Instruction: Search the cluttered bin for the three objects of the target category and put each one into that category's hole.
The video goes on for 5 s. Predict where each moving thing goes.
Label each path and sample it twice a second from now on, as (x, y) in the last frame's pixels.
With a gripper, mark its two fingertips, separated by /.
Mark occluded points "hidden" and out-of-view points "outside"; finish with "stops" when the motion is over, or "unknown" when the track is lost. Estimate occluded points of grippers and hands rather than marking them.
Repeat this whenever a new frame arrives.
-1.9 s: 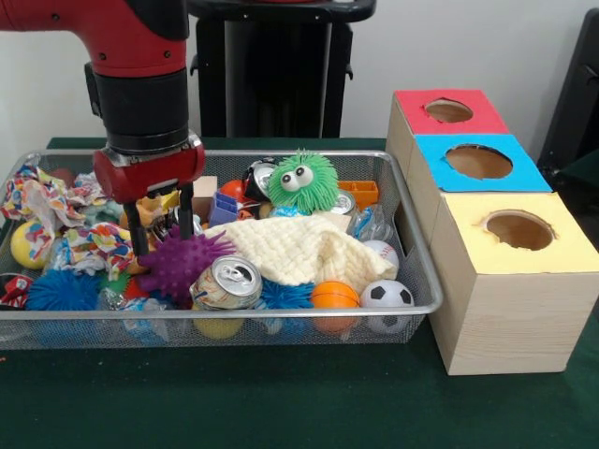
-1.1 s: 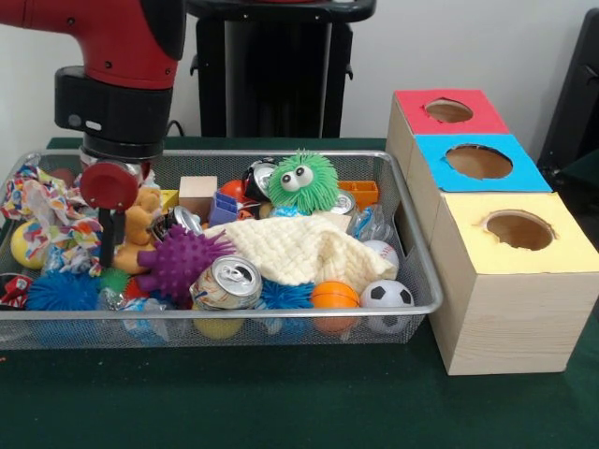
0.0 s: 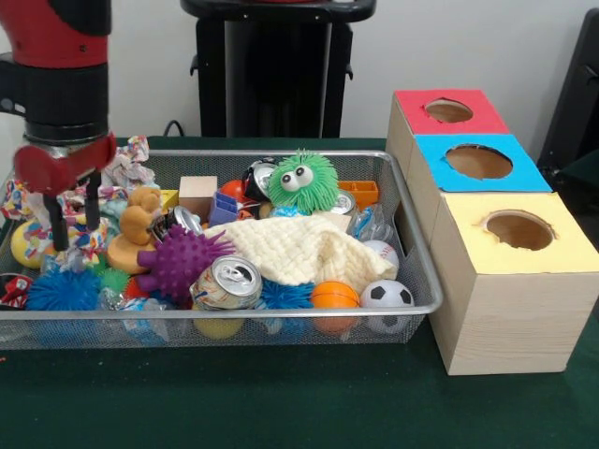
crumpled colourful patterned paper: (73, 241) (67, 232) (87, 238) stops
crumpled whitish patterned paper: (114, 172) (114, 172) (114, 172) (114, 172) (114, 172) (114, 173) (109, 171) (96, 167) (88, 164) (99, 167) (109, 175)
gripper: (87, 233)/(64, 249) (62, 212)/(25, 224) (47, 166)/(8, 171) (61, 133)/(24, 137) (112, 136)/(77, 140) (156, 148)/(123, 154) (149, 157)/(118, 162) (87, 137)/(55, 139) (73, 134)/(42, 136) (93, 151)/(60, 154) (128, 183)/(94, 189)

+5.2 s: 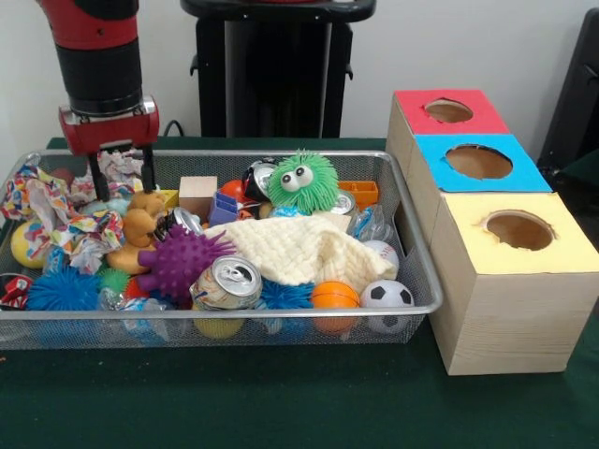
tan plush animal: (143, 217) (144, 222) (144, 224) (143, 224) (142, 225) (133, 218) (107, 176) (79, 100) (89, 78) (134, 82) (168, 73)
crumpled colourful patterned paper: (89, 239) (88, 237) (89, 230) (85, 234) (89, 237) (81, 234) (72, 232) (81, 240) stops
crushed black soda can: (178, 226) (180, 229) (180, 231) (178, 231) (178, 230) (172, 226) (148, 215) (112, 205) stops
mint green cloth: (120, 207) (124, 207) (127, 205) (131, 203) (137, 199) (139, 202) (144, 207) stops
gripper: (139, 194)/(105, 202) (149, 211)/(115, 220) (152, 215)/(119, 224) (147, 216)/(125, 223) (136, 219)/(136, 219) (134, 218)/(134, 218) (95, 169)/(95, 169) (76, 89)/(76, 89) (86, 66)/(86, 66) (132, 72)/(132, 72) (164, 66)/(164, 66)

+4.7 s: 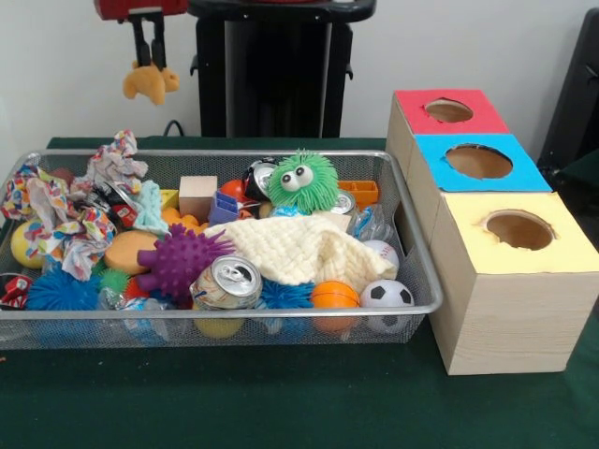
tan plush animal: (151, 82) (179, 66) (209, 53) (251, 46) (299, 44) (323, 51) (346, 57) (376, 53) (402, 53) (412, 59) (408, 67)
gripper: (147, 72)/(147, 72) (179, 56)/(179, 56) (207, 41)/(207, 41) (253, 35)/(253, 35) (300, 35)/(300, 35) (327, 42)/(327, 42) (349, 48)/(349, 48) (377, 43)/(377, 43) (410, 43)/(410, 43) (417, 50)/(417, 50) (410, 57)/(410, 57)

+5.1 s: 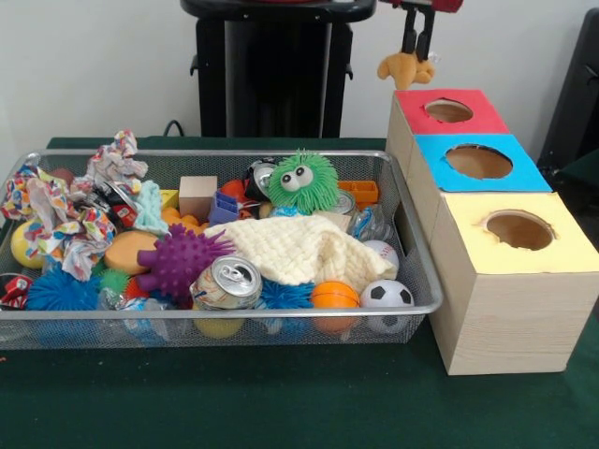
tan plush animal: (405, 69) (418, 89) (443, 96) (442, 100) (412, 130) (412, 128) (426, 105) (439, 60) (438, 49) (436, 54) (461, 62)
gripper: (410, 58)/(410, 58) (420, 79)/(420, 79) (447, 84)/(447, 84) (449, 86)/(449, 86) (411, 124)/(411, 124) (411, 127)/(411, 127) (427, 107)/(427, 107) (445, 51)/(445, 51) (445, 38)/(445, 38) (441, 44)/(441, 44) (465, 50)/(465, 50)

